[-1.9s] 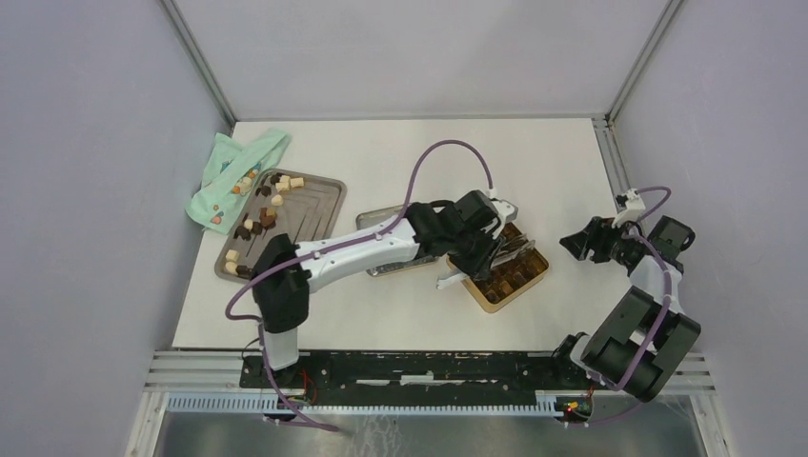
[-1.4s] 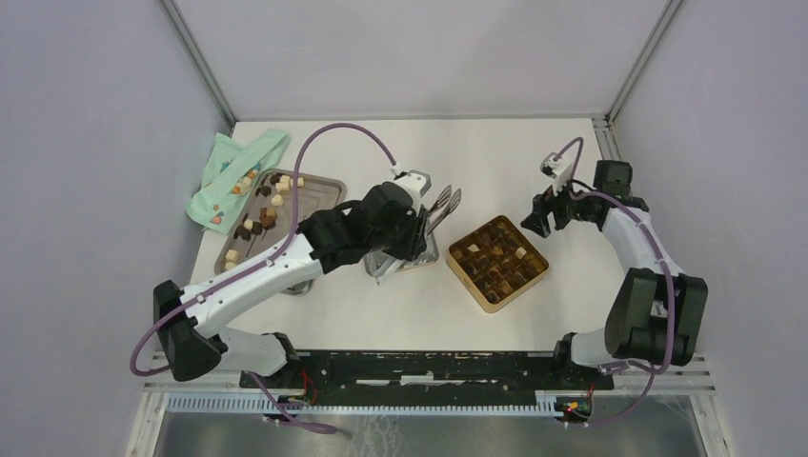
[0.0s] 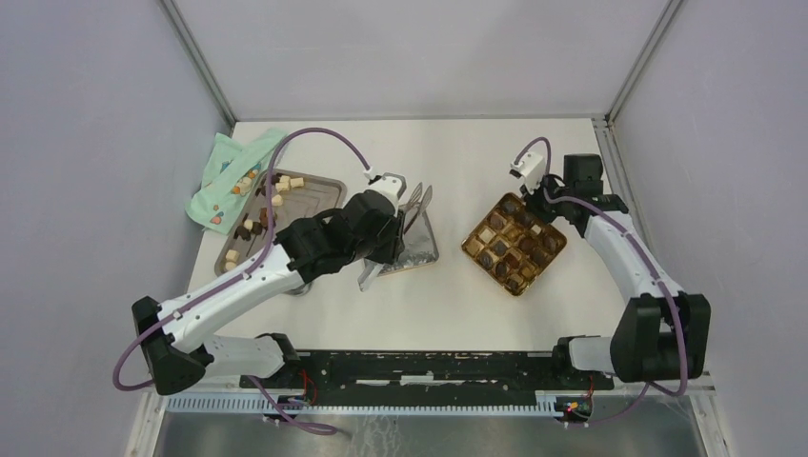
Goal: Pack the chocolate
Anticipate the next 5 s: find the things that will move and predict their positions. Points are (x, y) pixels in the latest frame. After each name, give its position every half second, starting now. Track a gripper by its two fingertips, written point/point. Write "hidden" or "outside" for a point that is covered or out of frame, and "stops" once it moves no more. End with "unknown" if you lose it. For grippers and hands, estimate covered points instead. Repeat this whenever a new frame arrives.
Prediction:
yellow bear-print lid with silver underside: (399, 239) (399, 239) (399, 239) (399, 239) (399, 239) (399, 239) (402, 239) (416, 240) stops
metal tongs: (396, 236) (391, 231) (389, 237) (362, 243) (339, 247) (337, 246) (343, 252) (357, 247) (359, 250) stops
robot's left gripper: (391, 242)/(403, 246) (386, 238)/(398, 241) (384, 244)/(396, 248) (368, 258)/(379, 260) (335, 251)/(346, 250) (333, 253)/(343, 252) (345, 264)/(354, 264) (361, 256)/(369, 257) (357, 260)/(370, 260) (349, 263)/(369, 264) (345, 244)/(368, 245)
robot's right gripper: (527, 206)/(527, 206) (533, 192)/(533, 192) (540, 223)/(540, 223) (528, 231)/(544, 228) (531, 232)/(554, 225) stops

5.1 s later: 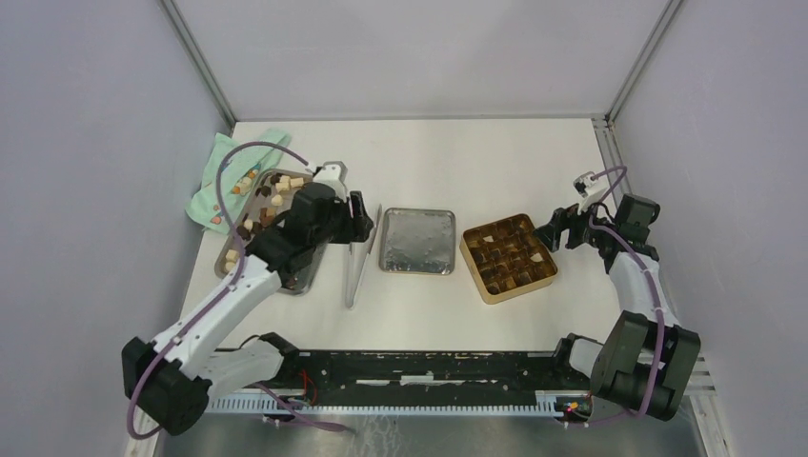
yellow bear-print lid with silver underside: (418, 240) (418, 240) (418, 240) (418, 240) (418, 239) (415, 239) (409, 244) (418, 259) (426, 272) stops
robot's left gripper: (348, 221)/(372, 221) (378, 202)/(406, 212) (424, 260)/(433, 283) (427, 266)/(430, 279) (425, 268)/(426, 273) (428, 269)/(428, 270) (427, 270)/(427, 270) (432, 280)/(432, 280) (434, 301)/(434, 301) (437, 302)/(437, 302) (432, 288)/(432, 290)
robot's right gripper: (533, 230)/(555, 219) (527, 250)/(539, 215) (521, 272)/(525, 238) (520, 275)/(523, 242) (519, 275)/(523, 242) (519, 276)/(523, 243) (519, 276)/(523, 242) (506, 277)/(502, 240) (485, 270)/(473, 237) (469, 269)/(460, 253) (463, 268)/(463, 268)

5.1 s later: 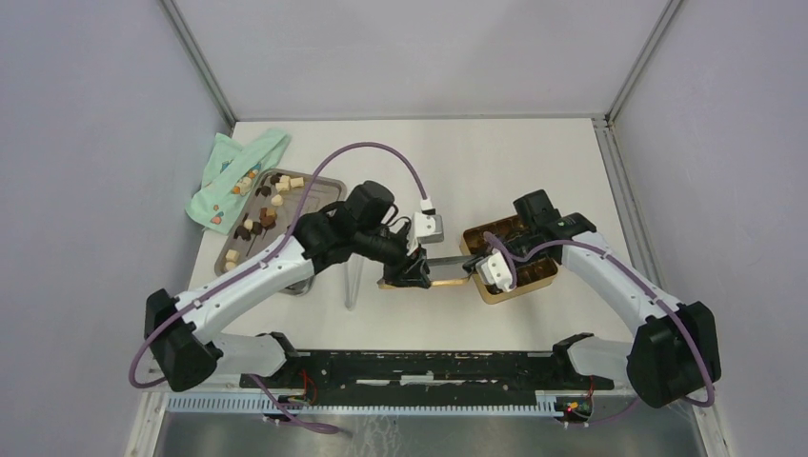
yellow bear-print lid with silver underside: (427, 271) (447, 221) (458, 219) (458, 229) (458, 224) (475, 222) (497, 228) (505, 230) (515, 223) (527, 213) (538, 200)
robot's left gripper: (429, 273)/(430, 284) (366, 178)/(396, 209) (379, 211)/(402, 218) (410, 226)/(423, 236) (425, 221)/(428, 225) (443, 222)/(443, 223) (465, 229)/(465, 229) (474, 235)/(474, 235) (465, 234)/(476, 235) (438, 239)/(453, 242) (460, 260)/(478, 258)
robot's right gripper: (464, 267)/(464, 267) (477, 239)/(477, 239) (492, 236)/(492, 236) (489, 244)/(489, 244) (486, 241)/(486, 241) (504, 229)/(505, 225) (518, 219)/(519, 218) (526, 220)/(527, 218) (528, 218)/(529, 217) (537, 218)/(539, 217) (556, 192)/(558, 192)

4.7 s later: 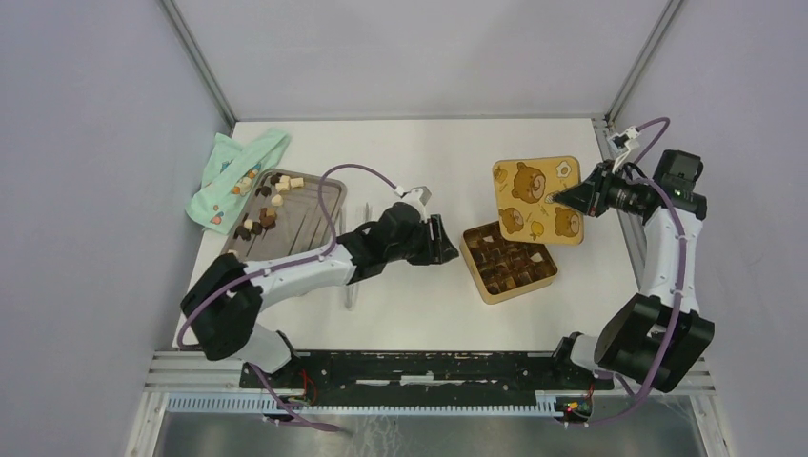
gold chocolate tin with compartments: (509, 258) (509, 258) (509, 258) (489, 255) (469, 252) (452, 250) stops
yellow bear-print lid with silver underside: (538, 199) (539, 201) (538, 202) (517, 215) (496, 229) (476, 240) (464, 241) (451, 242) stops
robot's left gripper: (441, 253)/(458, 253) (463, 270)/(478, 268) (474, 271)/(480, 271) (445, 255)/(448, 255) (407, 226)/(427, 228) (375, 212)/(403, 210) (380, 224)/(406, 218) (391, 237)/(415, 232) (398, 242)/(421, 237) (411, 246)/(431, 241) (415, 243)/(435, 238)
robot's right gripper: (555, 195)/(556, 194) (557, 195)/(559, 194) (556, 196)/(558, 196) (554, 197)/(555, 196) (528, 219)/(529, 218) (487, 224)/(487, 225) (468, 217)/(468, 218) (466, 230)/(466, 232) (466, 230)/(467, 232) (468, 231)/(473, 237) (471, 225)/(484, 230)

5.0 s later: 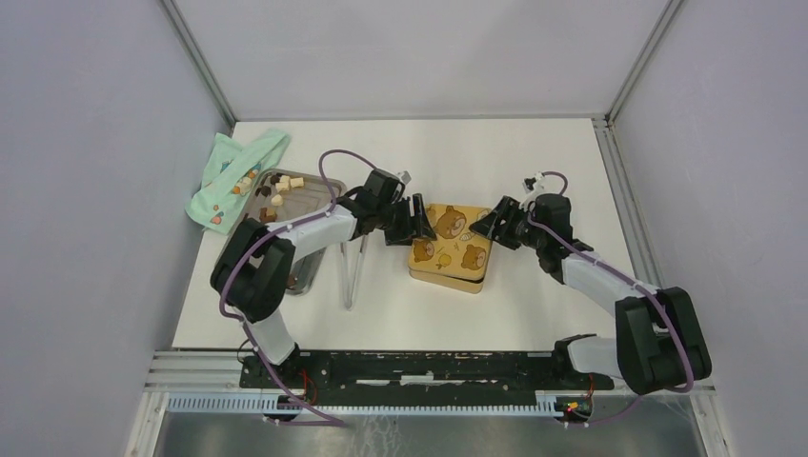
robot's left gripper: (415, 243)/(436, 238) (418, 238)/(438, 234) (421, 241)/(442, 237) (422, 250)/(439, 247) (423, 248)/(444, 243) (409, 193)/(424, 190) (427, 207)/(429, 206) (427, 232)/(429, 232) (416, 231)/(424, 229) (406, 217)/(427, 211) (423, 228)/(442, 224)
robot's right gripper: (471, 226)/(485, 232) (493, 227)/(511, 228) (508, 237)/(508, 237) (492, 226)/(493, 226) (505, 201)/(511, 196) (469, 286)/(468, 284) (469, 285)/(468, 284) (486, 279)/(486, 277) (498, 274)/(497, 272) (494, 276)/(494, 273) (496, 284)/(496, 282)

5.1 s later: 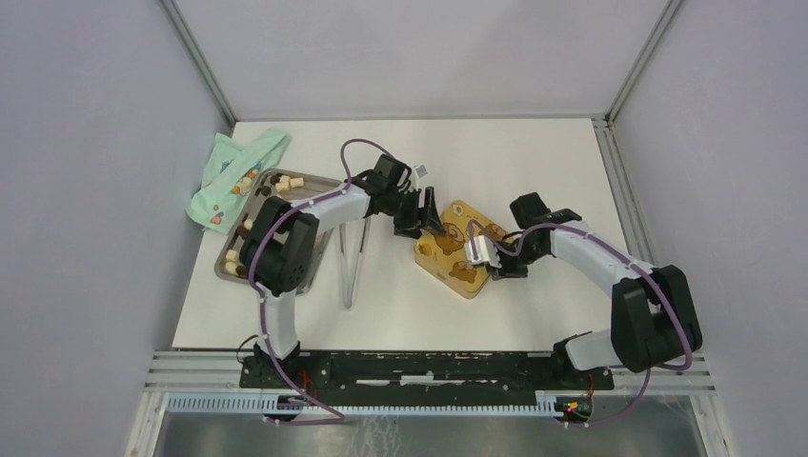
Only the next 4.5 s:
gold chocolate tin with compartments: (463, 250) (465, 249) (470, 251) (479, 255) (484, 258) stops
yellow bear-print lid with silver underside: (463, 247) (465, 247) (470, 249) (479, 253) (484, 255) stops
robot's left gripper: (425, 238)/(444, 234) (427, 239)/(437, 238) (430, 242)/(437, 241) (441, 254)/(446, 253) (446, 256)/(450, 255) (448, 260)/(452, 259) (449, 263)/(453, 263) (445, 255)/(457, 254) (397, 142)/(430, 148) (331, 115)/(371, 117)
robot's right gripper: (493, 277)/(492, 276) (495, 276)/(494, 275) (497, 243)/(497, 241) (462, 222)/(462, 222) (471, 212)/(472, 211) (503, 247)/(504, 246) (504, 265)/(504, 263) (512, 259)/(514, 253) (554, 148)/(589, 117) (590, 96)/(648, 80)

